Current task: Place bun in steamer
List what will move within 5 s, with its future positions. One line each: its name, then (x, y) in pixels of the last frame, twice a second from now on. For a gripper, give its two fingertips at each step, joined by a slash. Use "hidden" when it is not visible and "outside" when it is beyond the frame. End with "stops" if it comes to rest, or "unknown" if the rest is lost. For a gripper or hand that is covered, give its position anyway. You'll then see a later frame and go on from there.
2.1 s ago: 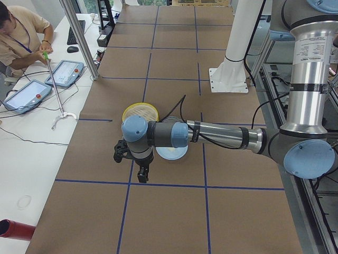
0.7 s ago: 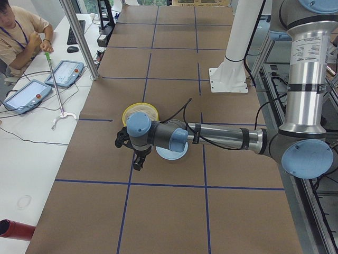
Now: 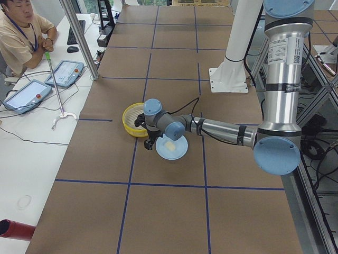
pale bun: (170, 146) (170, 146) (170, 146) (170, 146) (171, 147) (172, 148) (172, 145) (169, 139) (158, 123) (151, 116) (148, 116)
robot's left gripper: (151, 149)/(160, 138) (160, 150)/(169, 139) (167, 151)/(176, 141) (168, 153)/(176, 144) (167, 151)/(174, 143) (168, 153)/(174, 146) (170, 151)/(173, 147) (169, 142)/(171, 140) (160, 128)/(162, 125) (145, 114)/(147, 111) (143, 119)/(144, 115)

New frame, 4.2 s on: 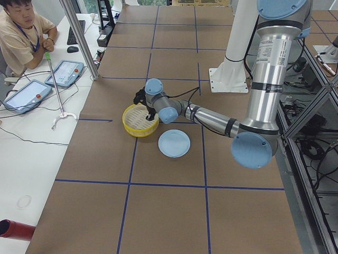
pale bun: (153, 116) (149, 116) (146, 116) (144, 116) (144, 117) (144, 117) hidden hidden hidden (144, 117) (144, 117)
robot's left gripper: (152, 120)/(155, 117) (143, 116)/(145, 112) (144, 121)/(145, 117) (144, 121)/(145, 117) (143, 123)/(144, 117) (138, 123)/(141, 114) (132, 120)/(136, 108) (132, 143)/(138, 130) (140, 171)/(147, 155) (152, 176)/(157, 158) (156, 179)/(161, 160)

